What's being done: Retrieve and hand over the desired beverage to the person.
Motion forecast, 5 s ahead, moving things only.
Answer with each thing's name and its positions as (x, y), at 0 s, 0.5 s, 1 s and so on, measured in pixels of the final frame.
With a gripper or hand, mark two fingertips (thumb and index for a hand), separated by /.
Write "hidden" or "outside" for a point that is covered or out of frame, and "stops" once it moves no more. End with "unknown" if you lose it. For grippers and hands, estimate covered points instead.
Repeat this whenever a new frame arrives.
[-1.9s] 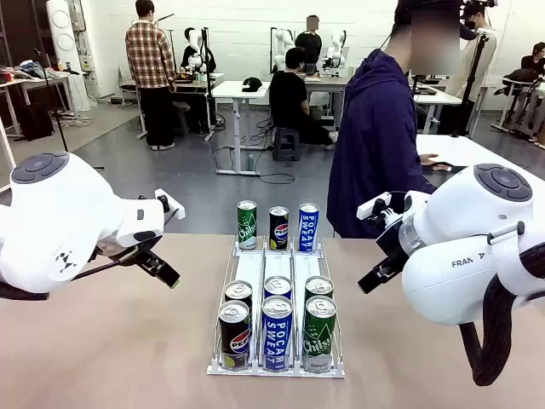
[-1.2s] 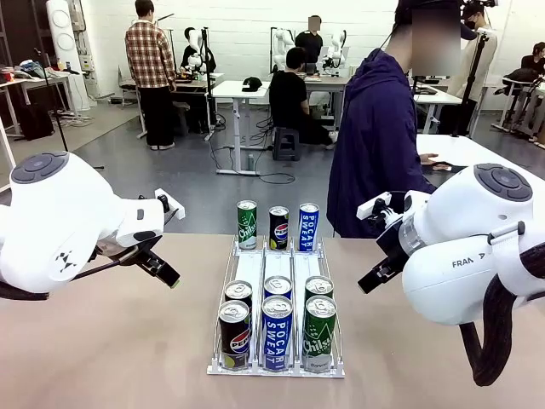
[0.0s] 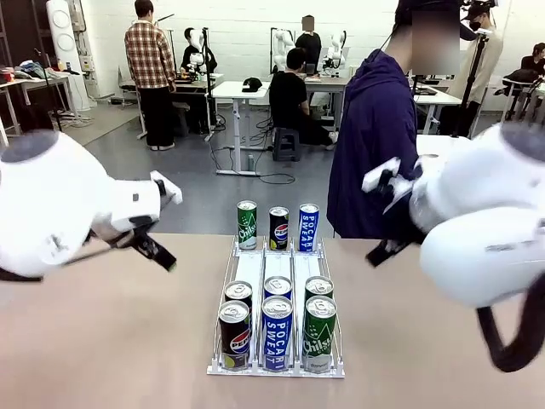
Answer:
black serving tray: hidden (469, 183) (467, 176) (454, 171) (431, 172) (399, 173) (341, 168) (299, 164) (293, 166) (286, 169) (279, 171)
hand on the left: outside (495, 194)/(501, 203) (492, 182)/(500, 192) (466, 172)/(477, 185) (412, 171)/(422, 183) (348, 169)/(354, 178) (286, 157)/(291, 165) (251, 151)/(251, 158) (240, 152)/(239, 160) (230, 153)/(227, 163) (218, 155)/(215, 166)
hand on the right: (438, 156)/(434, 163) (438, 155)/(435, 163) (438, 148)/(436, 156) (438, 142)/(435, 151) (435, 151)/(437, 158) (423, 163)/(431, 166) (385, 163)/(391, 167) (358, 163)/(359, 173) (353, 163)/(357, 175) (349, 164)/(355, 178) (343, 164)/(352, 180)
robot's left gripper: (173, 271)/(146, 251) (142, 178)/(110, 156) (141, 182)/(110, 160) (53, 151)/(49, 159) (11, 147)/(5, 165) stops
robot's right gripper: (399, 245)/(368, 266) (474, 152)/(430, 183) (474, 151)/(432, 181) (543, 177)/(518, 175) outside stops

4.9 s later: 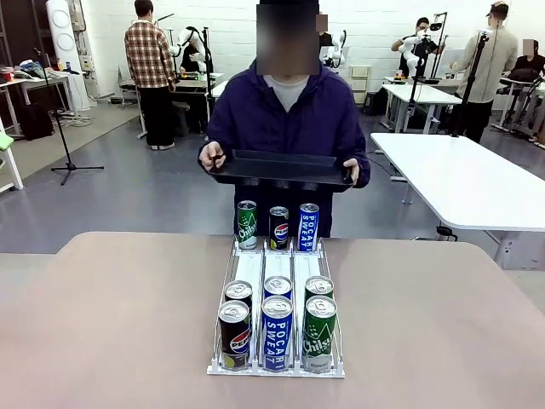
black Pepsi can: (278, 228) (278, 228) (278, 228) (278, 228) (278, 228) (278, 228) (278, 228) (279, 224) (280, 190) (281, 167) (280, 165)
hand on the left: (221, 153)/(217, 164) (206, 160)/(207, 171) (204, 161)/(206, 172) (208, 160)/(211, 170) (217, 158)/(217, 168) (258, 172)/(244, 182) (285, 199)/(264, 207) (290, 208)/(269, 214) (291, 170)/(270, 179) (292, 146)/(271, 155) (292, 143)/(270, 153)
hand on the right: (345, 164)/(353, 180) (336, 164)/(346, 180) (334, 163)/(344, 179) (334, 162)/(344, 178) (337, 162)/(347, 176) (337, 166)/(346, 179) stops

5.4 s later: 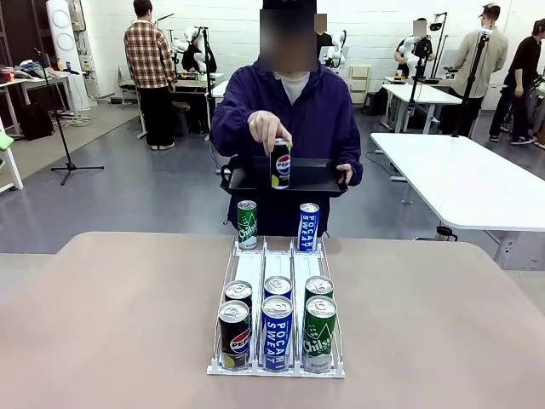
black Pepsi can: (280, 164) (280, 190) (279, 208) (279, 225) stops
hand on the left: (291, 141)/(270, 152) (290, 165)/(269, 176) (289, 176)/(268, 188) (288, 188)/(268, 201) (253, 175)/(244, 188) (225, 165)/(224, 178) (219, 168)/(219, 181) (225, 165)/(226, 178) (227, 163)/(227, 175) outside outside
robot's left gripper: (10, 148)/(3, 167) (10, 148)/(3, 167) (10, 148)/(3, 167) (10, 148)/(3, 167) (10, 148)/(3, 167) (46, 166)/(34, 179) (192, 228)/(151, 226) (230, 250)/(181, 250) (227, 250)/(178, 248) (237, 279)/(187, 274) (252, 297)/(202, 291)

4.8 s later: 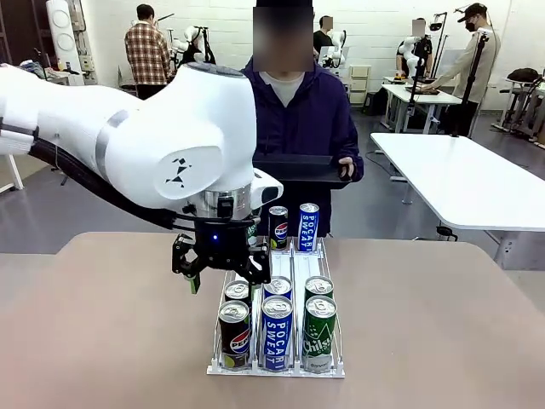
black serving tray: (284, 170) (283, 170) (283, 170) (284, 170) (285, 170) (287, 170) (290, 168) (294, 167) (294, 168) (281, 176) (274, 202)
black Pepsi can: (234, 336) (234, 336) (234, 336) (234, 336) (234, 336) (232, 335) (232, 332) (235, 255) (252, 201) (255, 199) (255, 199)
black Pepsi can: (238, 312) (238, 312) (238, 312) (238, 312) (238, 312) (238, 312) (238, 316) (235, 332) stops
hand on the left: outside outside outside outside outside outside outside outside (232, 148)/(229, 161) (214, 153)/(209, 170) (196, 181)/(194, 198)
hand on the right: (339, 161)/(349, 175) (338, 160)/(348, 174) (338, 160)/(348, 174) (339, 160)/(350, 173) (341, 159)/(351, 173) (342, 159)/(353, 173) (347, 157)/(354, 172) (352, 156)/(359, 172) (356, 156)/(362, 173) (349, 154)/(356, 175) (348, 176)/(359, 200)
robot's left gripper: (250, 296)/(199, 289) (253, 301)/(204, 296) (255, 308)/(206, 303) (255, 318)/(206, 313) (246, 321)/(215, 318) (246, 322)/(216, 320) (245, 319)/(215, 316) (251, 239)/(217, 233) (270, 181)/(236, 178) stops

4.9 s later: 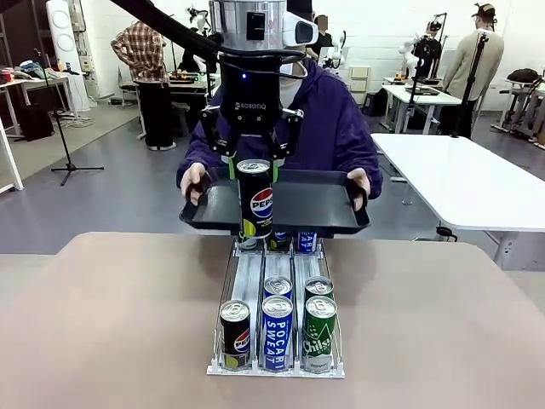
black serving tray: (274, 201) (273, 207) (272, 211) (272, 212) (273, 209) (275, 208) (276, 210) (275, 205) (274, 176) (277, 161) (284, 164)
black Pepsi can: (255, 199) (255, 199) (255, 199) (256, 197) (227, 181) (222, 195) (223, 198) (223, 193) (229, 164) (233, 147) (243, 151)
hand on the left: (198, 180)/(195, 197) (192, 186)/(190, 203) (188, 190)/(187, 207) (189, 190)/(187, 207) (191, 186)/(190, 203) (192, 185)/(192, 201) (194, 187)/(194, 203) (195, 182)/(194, 198) (202, 157)/(200, 173) (206, 146)/(204, 158) outside
hand on the right: (348, 175)/(359, 199) (347, 180)/(358, 205) (346, 184)/(358, 209) (347, 186)/(358, 210) (351, 188)/(361, 207) (353, 188)/(362, 207) (352, 193)/(362, 209) (350, 189)/(361, 205) (346, 161)/(358, 179) (341, 145)/(350, 165) (339, 154)/(348, 170)
robot's left gripper: (272, 180)/(238, 177) (272, 180)/(238, 177) (272, 180)/(238, 177) (273, 179)/(240, 177) (242, 166)/(213, 165) (236, 181)/(210, 179) (240, 183)/(208, 180) (245, 178)/(203, 175) (244, 170)/(199, 163) (213, 191)/(162, 179) (213, 191)/(162, 179)

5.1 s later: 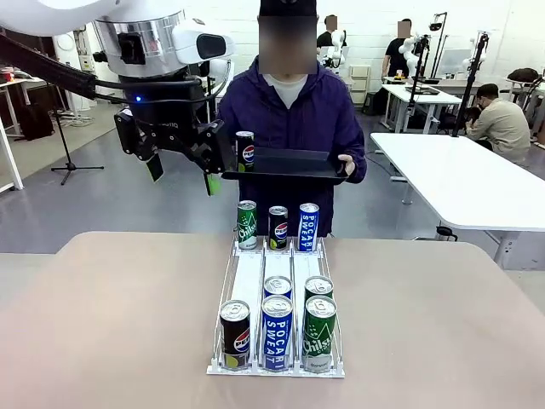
black serving tray: (285, 165) (286, 172) (285, 176) stops
black Pepsi can: (245, 153) (249, 161) (248, 166) stops
hand on the left: outside (228, 164)/(227, 176) (227, 165)/(225, 178) (227, 166)/(225, 178) (224, 163)/(226, 176) (224, 162)/(225, 175) (225, 161)/(224, 174) (227, 163)/(224, 176) (235, 168)/(221, 182) (244, 179)/(227, 194) (255, 196)/(238, 210)
hand on the right: (339, 157)/(347, 172) (341, 163)/(349, 179) (340, 168)/(348, 183) stops
robot's left gripper: (213, 191)/(162, 179) (213, 191)/(162, 179) (213, 191)/(162, 179) (213, 189)/(162, 177) (108, 177)/(87, 170) (74, 178)/(61, 177) (54, 154)/(37, 150) stops

